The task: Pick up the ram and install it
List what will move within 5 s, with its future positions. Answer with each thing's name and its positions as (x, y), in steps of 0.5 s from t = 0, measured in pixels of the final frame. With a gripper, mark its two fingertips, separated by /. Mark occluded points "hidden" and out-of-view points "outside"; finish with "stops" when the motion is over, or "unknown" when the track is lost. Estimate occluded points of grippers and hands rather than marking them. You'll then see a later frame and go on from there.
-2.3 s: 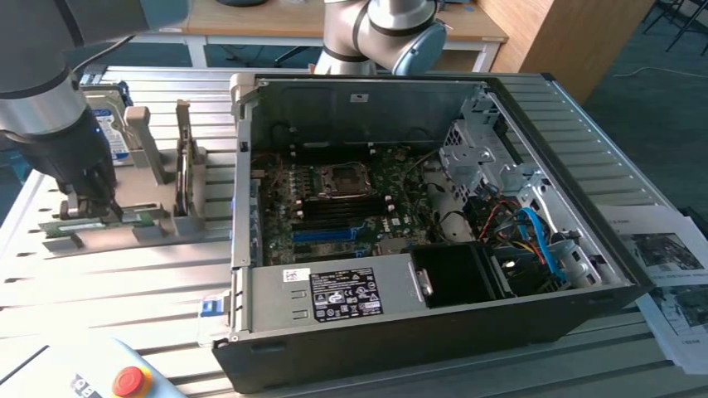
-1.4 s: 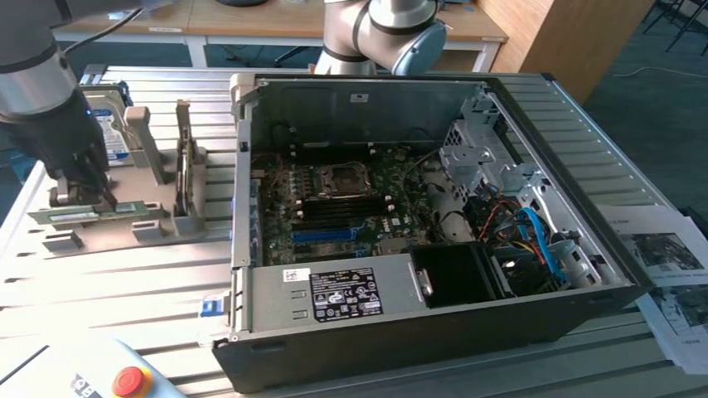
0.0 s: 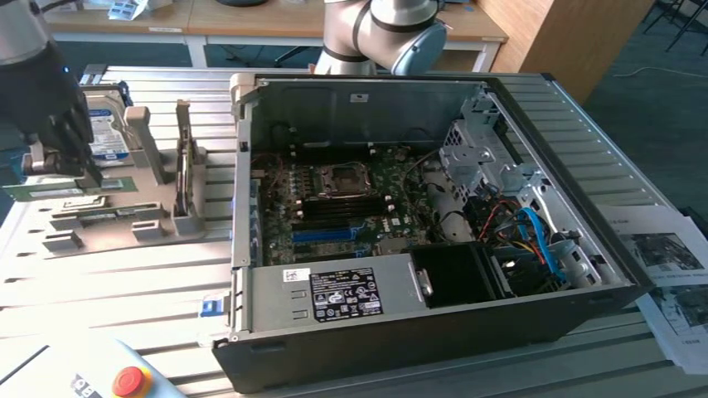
green RAM stick: (71, 189) (66, 182) (60, 174) (55, 167) (50, 159) (45, 151) (40, 144) (35, 136) (31, 128) stops
gripper: (94, 185)/(94, 186) (90, 177)/(89, 178) (85, 170)/(85, 171) (82, 163)/(81, 164) (78, 156)/(77, 157) (73, 148)/(73, 149) (69, 141)/(69, 142) (65, 134)/(65, 135) (61, 126)/(60, 127) stops

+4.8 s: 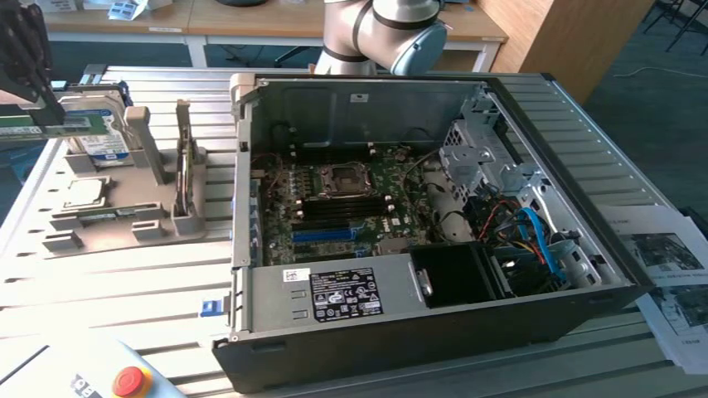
green RAM stick: (30, 126) (29, 125) (30, 124) (35, 124) (39, 124) (44, 124) (52, 124) (60, 124) (71, 124) (81, 124) (91, 124)
gripper: (60, 124)/(59, 126) (59, 122)/(58, 123) (59, 122)/(59, 123) (62, 122)/(62, 123) (66, 122)/(65, 123) (70, 122)/(70, 123) (77, 122)/(76, 123) (85, 122)/(84, 123) (96, 121)/(96, 123) (109, 121)/(108, 122) (119, 121)/(119, 122)

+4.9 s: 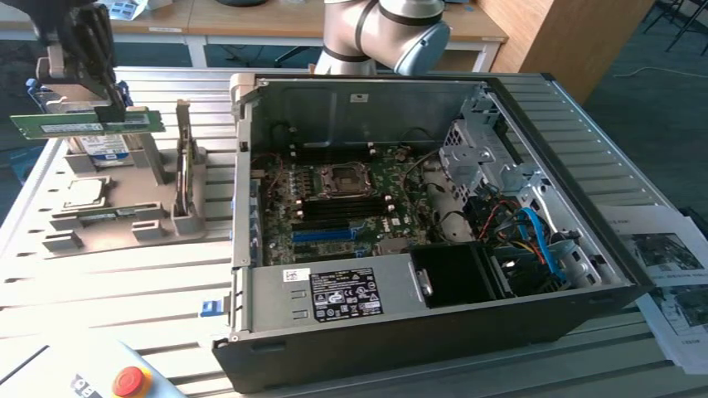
green RAM stick: (88, 124) (99, 124) (110, 124) (121, 124) (132, 124) (143, 124) (155, 124) (167, 124) (180, 124) (193, 124) (206, 124)
gripper: (117, 121)/(117, 122) (127, 121)/(127, 122) (137, 121)/(136, 122) (147, 121)/(146, 122) (157, 120)/(157, 122) (168, 120)/(168, 122) (179, 120)/(179, 121) (191, 120)/(191, 121) (203, 120)/(203, 121) (215, 120)/(215, 121) (227, 120)/(227, 121)

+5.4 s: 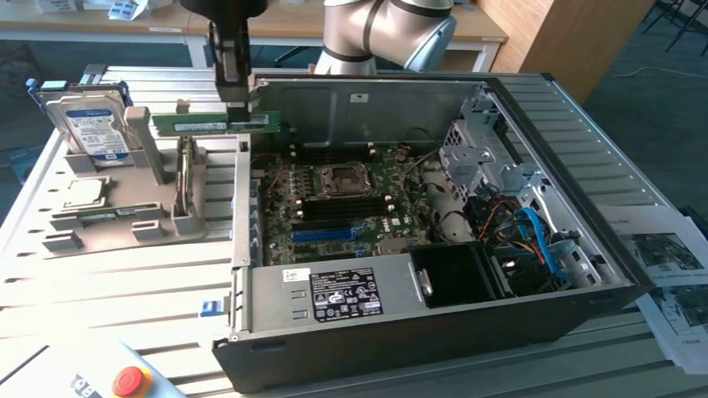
green RAM stick: (217, 124) (232, 124) (247, 124) (262, 124) (280, 124) (299, 124) (316, 124) (332, 124) (347, 124) (354, 124) (357, 122)
gripper: (238, 120)/(238, 121) (252, 120)/(252, 121) (267, 120)/(267, 121) (283, 120)/(283, 121) (301, 120)/(301, 121) (319, 120)/(319, 121) (336, 120)/(337, 121) (352, 120)/(353, 121) (367, 120)/(368, 121) (376, 120)/(377, 120) (376, 119)/(376, 120)

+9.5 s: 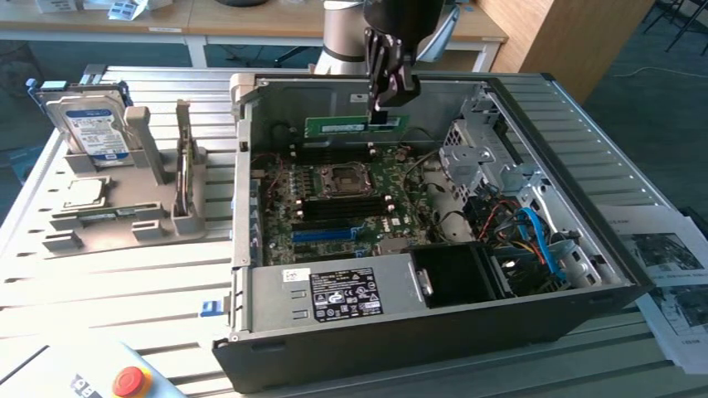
green RAM stick: (357, 127) (357, 132) (357, 136) (357, 140) (357, 144) (358, 147) stops
gripper: (375, 121)/(375, 122) (375, 126)/(375, 127) (375, 130)/(376, 131) (375, 135)/(376, 136) (375, 139)/(376, 140) (375, 143)/(376, 144) stops

